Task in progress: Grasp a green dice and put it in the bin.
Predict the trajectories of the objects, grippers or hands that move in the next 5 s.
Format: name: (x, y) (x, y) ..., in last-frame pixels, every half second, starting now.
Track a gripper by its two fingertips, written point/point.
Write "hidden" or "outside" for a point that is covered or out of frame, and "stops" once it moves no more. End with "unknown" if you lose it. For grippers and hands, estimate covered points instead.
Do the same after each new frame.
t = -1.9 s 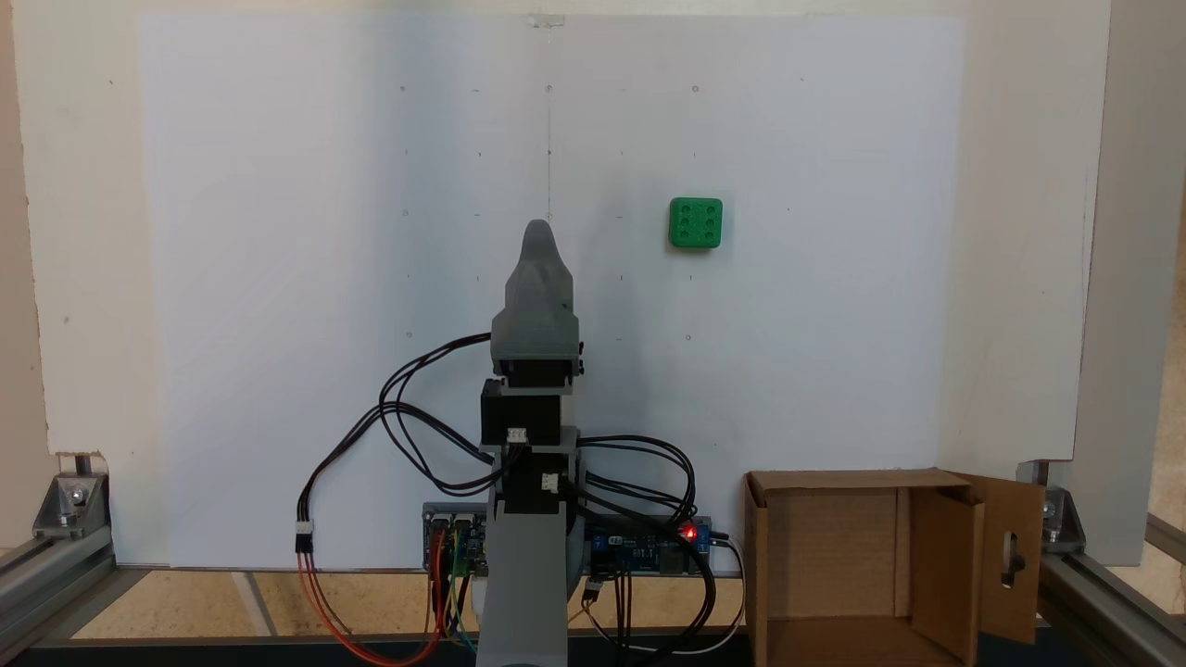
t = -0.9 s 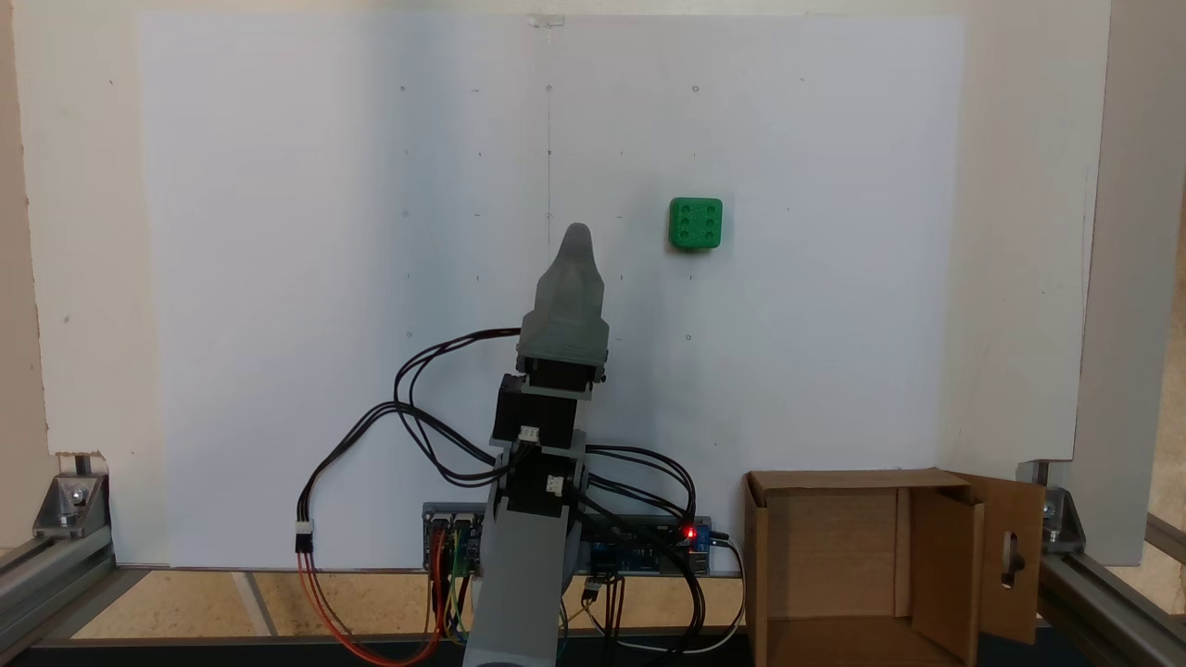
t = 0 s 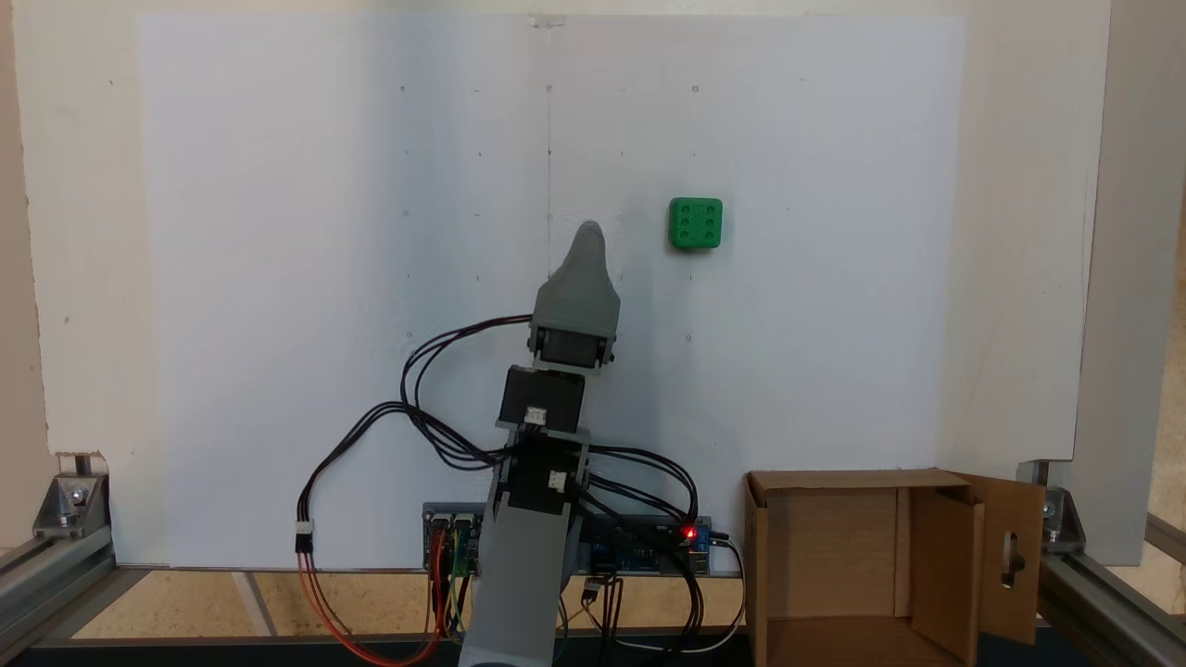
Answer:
gripper: (584, 234)/(584, 227) (629, 161)/(614, 196) (692, 253)/(654, 317) (712, 254)/(685, 337) (732, 190)/(715, 276) (723, 176)/(710, 262) (713, 173)/(702, 258) (712, 160)/(704, 242) (706, 157)/(699, 235) (703, 151)/(691, 226) (704, 149)/(692, 223)

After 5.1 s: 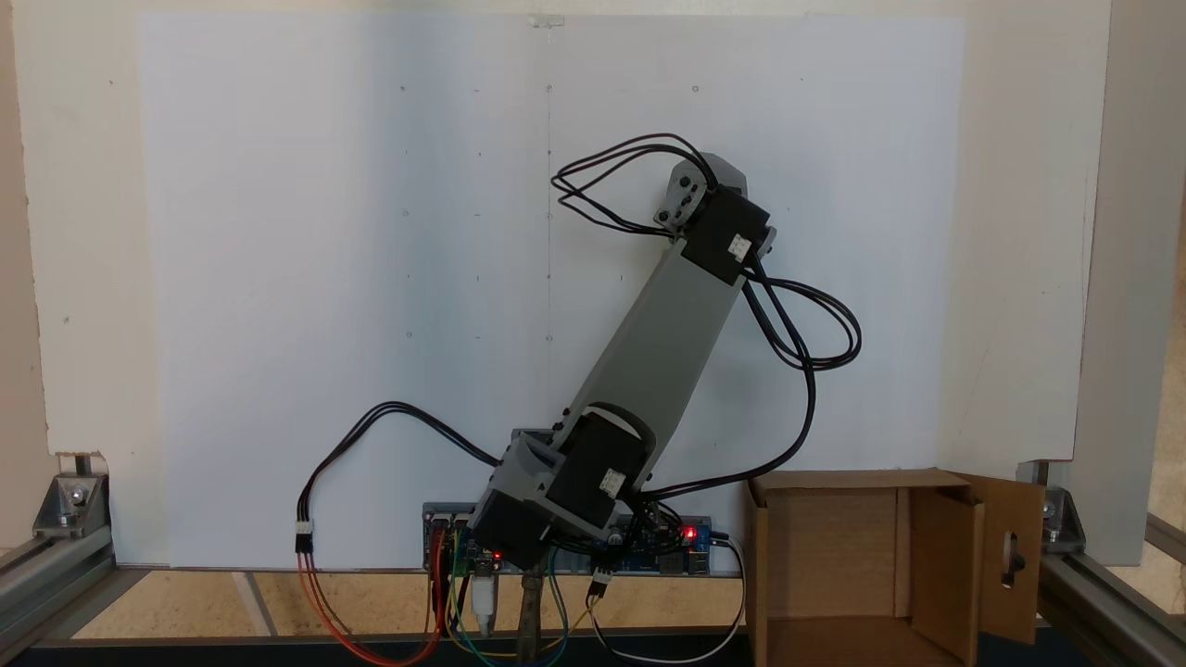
green dice: hidden hidden hidden hidden (691, 232) (732, 298) (801, 409) (870, 521) (872, 548) (858, 555) (849, 560)
gripper: (704, 150)/(692, 224) (702, 158)/(691, 226) (707, 155)/(695, 223) (708, 158)/(697, 221) (707, 187)/(700, 222) (728, 187)/(716, 228) (914, 476)/(868, 484) (925, 564)/(874, 559) (1139, 535)/(1021, 512) (725, 151)/(686, 208) (481, 143)/(495, 176)

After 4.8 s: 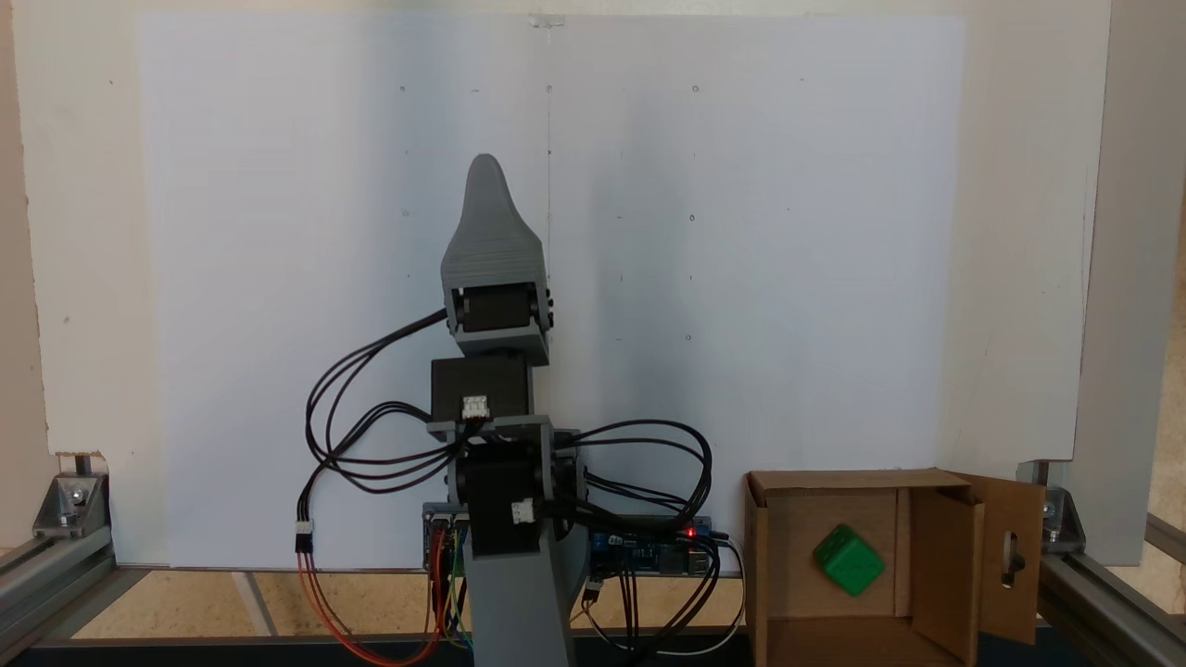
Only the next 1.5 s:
gripper: (475, 147)/(491, 187) (568, 166)/(567, 191) (571, 222)/(573, 216) (543, 302)/(549, 259)

